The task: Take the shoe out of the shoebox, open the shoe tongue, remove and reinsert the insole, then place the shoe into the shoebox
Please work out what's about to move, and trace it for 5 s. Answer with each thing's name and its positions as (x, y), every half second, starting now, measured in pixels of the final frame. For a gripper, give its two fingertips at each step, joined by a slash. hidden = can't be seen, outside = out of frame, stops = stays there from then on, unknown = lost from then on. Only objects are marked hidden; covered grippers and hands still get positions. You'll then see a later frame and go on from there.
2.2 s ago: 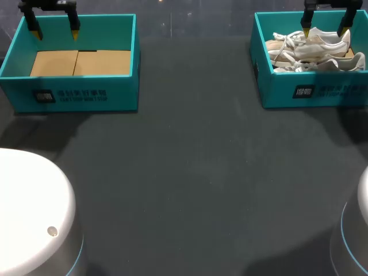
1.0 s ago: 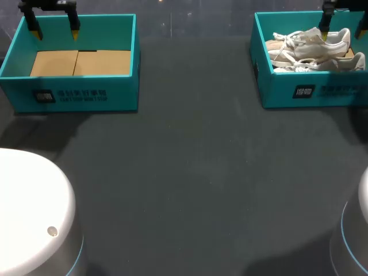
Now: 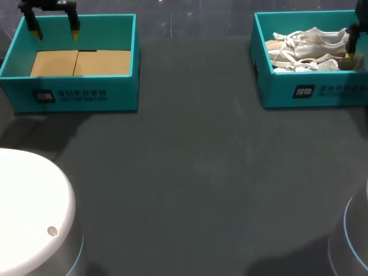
white sneaker: (319, 69) (319, 69) (319, 69) (319, 69) (319, 67) (319, 64) (321, 60) (325, 47) (330, 35) (330, 25) (315, 37)
robot's right gripper: (351, 61)/outside (349, 65)/outside (348, 72)/(366, 70) (347, 74)/(364, 73) (352, 76)/(363, 76) (357, 73)/(363, 72) (364, 65)/outside outside outside outside outside

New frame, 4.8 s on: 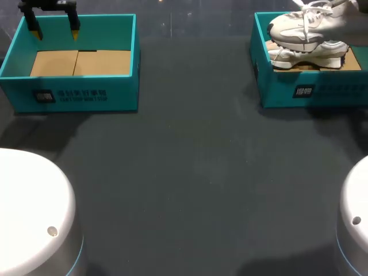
white sneaker: (326, 26) (298, 52) (272, 82) (264, 101) (235, 132) (211, 159) (199, 173) (193, 176) stops
robot's right gripper: outside (357, 48)/(363, 47) (323, 84)/(330, 83) (324, 88)/(330, 87) (295, 125)/(301, 125) (269, 151)/(274, 150) (254, 166)/(259, 165) (247, 171)/(252, 171) (245, 173)/(250, 173) (239, 173)/(251, 171) (227, 161)/(259, 155)

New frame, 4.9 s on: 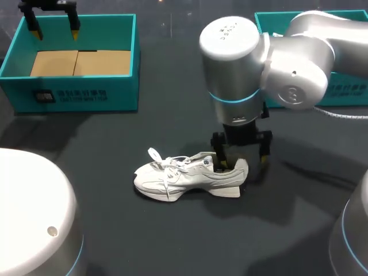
robot's right gripper: (227, 165)/(258, 161) (236, 153)/(267, 143) (262, 154)/(283, 138) (283, 160)/(286, 143) (301, 166)/(296, 141) (303, 174)/(300, 147) (304, 184)/(303, 156) (294, 185)/(293, 158) (280, 187)/(282, 161) (265, 188)/(269, 164) (253, 188)/(256, 164)

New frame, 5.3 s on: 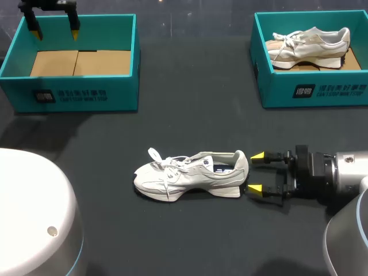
robot's left gripper: (43, 39)/(74, 38) (44, 39)/(74, 38) (44, 39)/(74, 38) (44, 39)/(74, 38) (44, 39)/(74, 38) (44, 39)/(74, 38) (44, 39)/(74, 38) (64, 44)/(96, 44) (97, 63)/(130, 63) (122, 81)/(156, 83) (134, 100)/(168, 104)
robot's right gripper: (248, 188)/(251, 163) (238, 190)/(239, 164) (230, 190)/(231, 164) (225, 191)/(225, 165) (223, 190)/(222, 166) (224, 186)/(222, 163) stops

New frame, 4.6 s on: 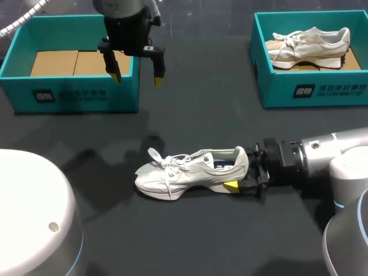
robot's left gripper: (122, 81)/(156, 83) (141, 107)/(175, 111) (169, 132)/(204, 132) (175, 139)/(210, 139) (188, 149)/(220, 150) (190, 158)/(213, 160) (193, 162)/(206, 164) (189, 159)/(201, 161) (190, 160)/(191, 161) (172, 152)/(173, 152) (152, 157)/(153, 157)

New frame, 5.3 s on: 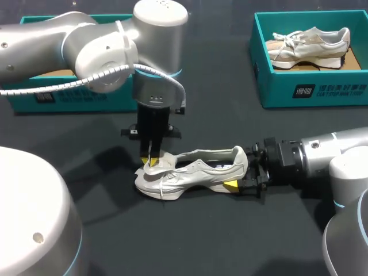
robot's left gripper: (148, 164)/(149, 164) (135, 165)/(149, 166) (138, 152)/(154, 153) (148, 127)/(161, 131) (169, 123)/(169, 123) (185, 132)/(185, 132) (196, 142)/(196, 142) (209, 148)/(209, 148) (213, 160)/(213, 160) (208, 170)/(208, 170) (206, 175)/(206, 177)

